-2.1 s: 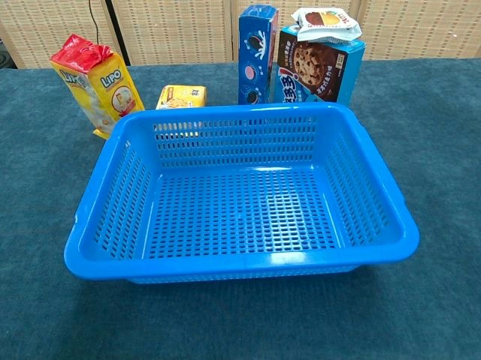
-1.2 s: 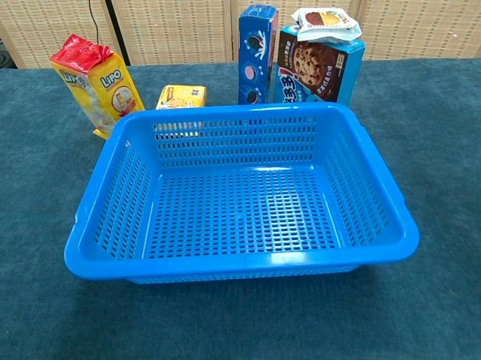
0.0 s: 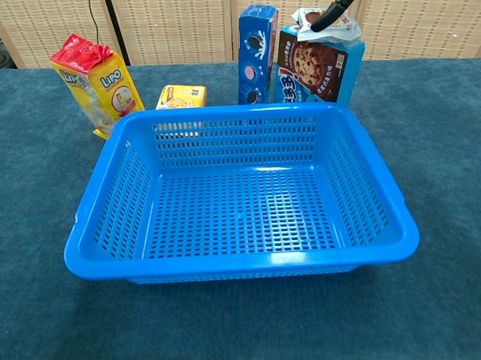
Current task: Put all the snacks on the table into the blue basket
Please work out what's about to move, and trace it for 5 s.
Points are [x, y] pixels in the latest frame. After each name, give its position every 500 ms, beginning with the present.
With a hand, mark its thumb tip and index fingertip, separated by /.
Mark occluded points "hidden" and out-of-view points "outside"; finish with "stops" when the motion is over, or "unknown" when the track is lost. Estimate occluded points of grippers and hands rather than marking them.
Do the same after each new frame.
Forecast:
white pastry packet: [327, 25] [327, 25] [328, 19] [337, 2] hidden [328, 125] [292, 226] stops
left robot hand: outside outside outside outside outside outside outside outside outside [65, 94]/[111, 25] [101, 99]/[123, 70]
right robot hand: [313, 29]/[316, 0] [308, 41]/[322, 2] [305, 33]/[312, 2] [307, 5]/[316, 0] outside [321, 158]/[270, 89] [325, 183]/[250, 84] [472, 10]/[446, 2] outside outside outside

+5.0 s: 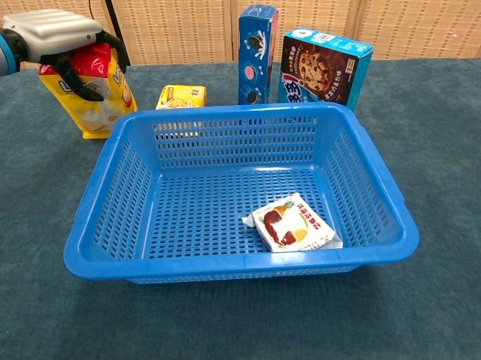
white pastry packet: [292, 226] [292, 226] [292, 226] [295, 225] [307, 224] stops
yellow Lipo bag: [92, 91] [81, 18] [160, 34] [259, 128] [231, 189] [225, 201] stops
left robot hand: [101, 99]/[123, 70] [74, 5]/[113, 0] outside [255, 92]/[272, 38] [183, 67]/[215, 6] [118, 74]/[149, 15] [111, 107]/[150, 44] [124, 115]/[176, 60] [140, 124]/[203, 78] [155, 127]/[215, 90] [162, 127]/[217, 96]

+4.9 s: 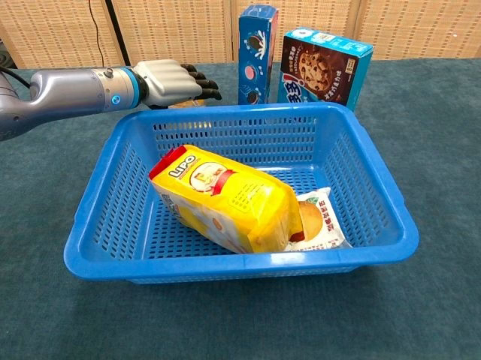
small yellow cracker pack: [181, 110] [181, 101] [178, 65] [175, 47] [244, 89] [257, 134] [259, 144] stops
tall blue Oreo box: [257, 65] [257, 65] [257, 65] [257, 65] [257, 65] [257, 65] [257, 65] [257, 65] [257, 65] [256, 60] [240, 22]
left robot hand: [164, 129]/[221, 97] [156, 120]/[203, 93] [156, 87]/[198, 49] [138, 76]/[199, 24] [212, 118]/[275, 57] [240, 104]/[286, 12] [222, 1]/[203, 0] [235, 38]/[201, 2] [264, 56]/[241, 5] [259, 36]/[250, 7] [239, 0]/[233, 0]

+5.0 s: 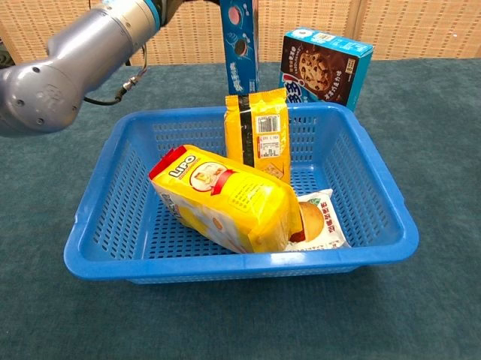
tall blue Oreo box: [240, 22] [243, 2] [285, 46] [317, 105] [325, 128] stops
blue and brown cookie box: [323, 80] [323, 80] [323, 80] [323, 80] [323, 80] [323, 80] [323, 80] [323, 80] [323, 80] [323, 80] [321, 65]
left robot hand: [239, 0]/[233, 0] outside [307, 2]/[316, 0] [299, 54]/[307, 2] [179, 40]/[203, 1] outside outside outside outside outside outside
right robot hand: outside outside outside outside outside outside outside outside [321, 40]/[322, 4] [309, 63]/[306, 25] [312, 43]/[314, 12]

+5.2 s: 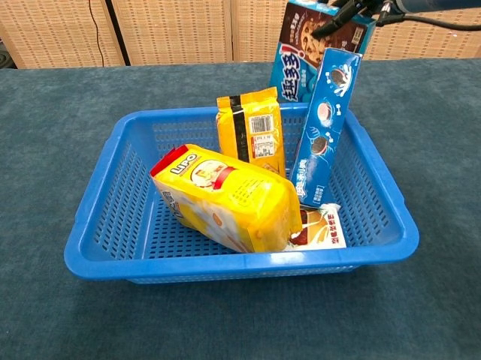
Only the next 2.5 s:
yellow Lipo bag: [227, 200] [227, 200] [227, 200] [227, 200] [225, 203] [222, 209]
blue and brown cookie box: [320, 58] [318, 0] [289, 0] [283, 60] [271, 139] [256, 169]
right robot hand: [313, 35]/[317, 7] outside outside outside [277, 49]/[241, 16] [277, 28]/[224, 7]

